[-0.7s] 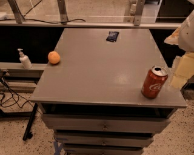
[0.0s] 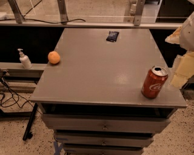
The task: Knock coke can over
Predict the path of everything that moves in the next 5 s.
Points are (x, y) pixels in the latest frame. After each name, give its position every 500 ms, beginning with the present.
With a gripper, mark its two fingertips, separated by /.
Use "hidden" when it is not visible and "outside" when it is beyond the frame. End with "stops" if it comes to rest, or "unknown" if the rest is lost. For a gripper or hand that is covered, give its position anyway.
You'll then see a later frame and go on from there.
red Coca-Cola can: (155, 82) (155, 82) (155, 82) (155, 82) (155, 82) (150, 80) (135, 73) (121, 68) (112, 69) (107, 70) (106, 70)
robot gripper: (170, 88)/(166, 40) (178, 90)/(175, 47) (185, 92)/(183, 53) (177, 98)/(175, 61) (166, 97)/(165, 63) (151, 91)/(153, 59) (132, 81)/(136, 51) (117, 74)/(124, 45) (120, 75)/(126, 46) (125, 78)/(131, 49) (128, 80)/(134, 51)

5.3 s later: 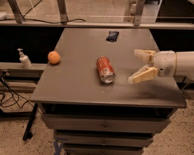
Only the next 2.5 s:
red Coca-Cola can: (106, 70) (110, 69) (114, 69) (123, 68) (126, 67) (125, 67)
robot gripper: (129, 81)/(135, 52) (130, 82)/(135, 53) (130, 84)/(135, 54) (128, 87)/(132, 58) (128, 89)/(132, 59) (131, 88)/(135, 59)

